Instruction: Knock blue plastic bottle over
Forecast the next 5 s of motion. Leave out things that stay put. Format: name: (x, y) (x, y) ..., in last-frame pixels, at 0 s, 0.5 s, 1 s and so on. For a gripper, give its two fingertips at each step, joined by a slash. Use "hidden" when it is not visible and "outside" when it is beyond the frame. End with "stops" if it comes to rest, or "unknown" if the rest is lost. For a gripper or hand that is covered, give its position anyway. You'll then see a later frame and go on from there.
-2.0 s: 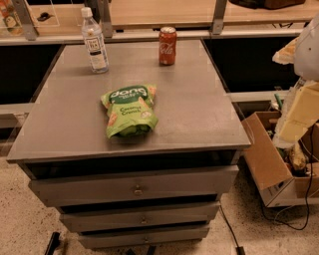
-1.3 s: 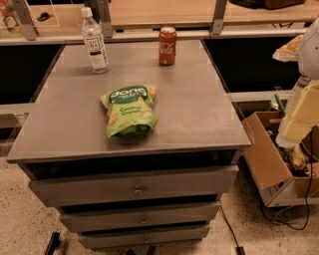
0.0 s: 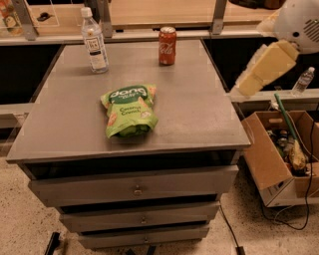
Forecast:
robot gripper with yellow fingers: (234, 97)/(259, 28) (210, 75)/(250, 20) (188, 54)/(229, 12) (172, 39)/(211, 3) (165, 33)/(203, 2) (157, 46)/(193, 15) (131, 65)/(160, 44) (108, 73)/(136, 54) (85, 82)/(111, 65) stops

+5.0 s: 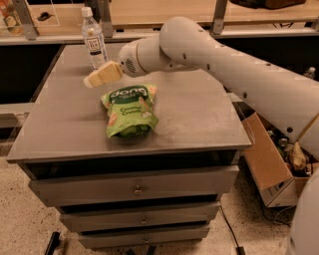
robot gripper with yellow fingers: (87, 83)/(109, 63) (83, 79)/(104, 61) (80, 73)/(100, 57) (82, 69)/(100, 54) (83, 63)/(99, 49) (83, 65)/(98, 50) (82, 65)/(97, 49) (80, 63)/(94, 45) (80, 57)/(91, 42) (85, 50)/(91, 41) (87, 49)/(92, 41)

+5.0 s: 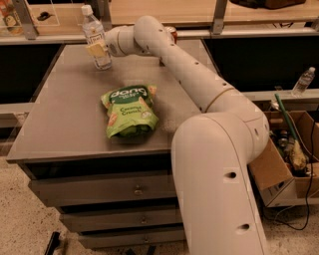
clear plastic bottle with white cap and tea label: (97, 39) (95, 40) (95, 40) (95, 40) (95, 40) (96, 40) (97, 41) (95, 45) (94, 54) (94, 61) (97, 68)
robot gripper with yellow fingers: (87, 49)/(92, 41) (86, 50)/(91, 41) (86, 50)/(91, 41) (86, 50)/(91, 41) (87, 50)/(91, 41) (92, 53)/(94, 39) (97, 55)/(98, 37) (98, 60)/(95, 40) (99, 67)/(92, 47) (100, 74)/(90, 53) (104, 79)/(92, 58)

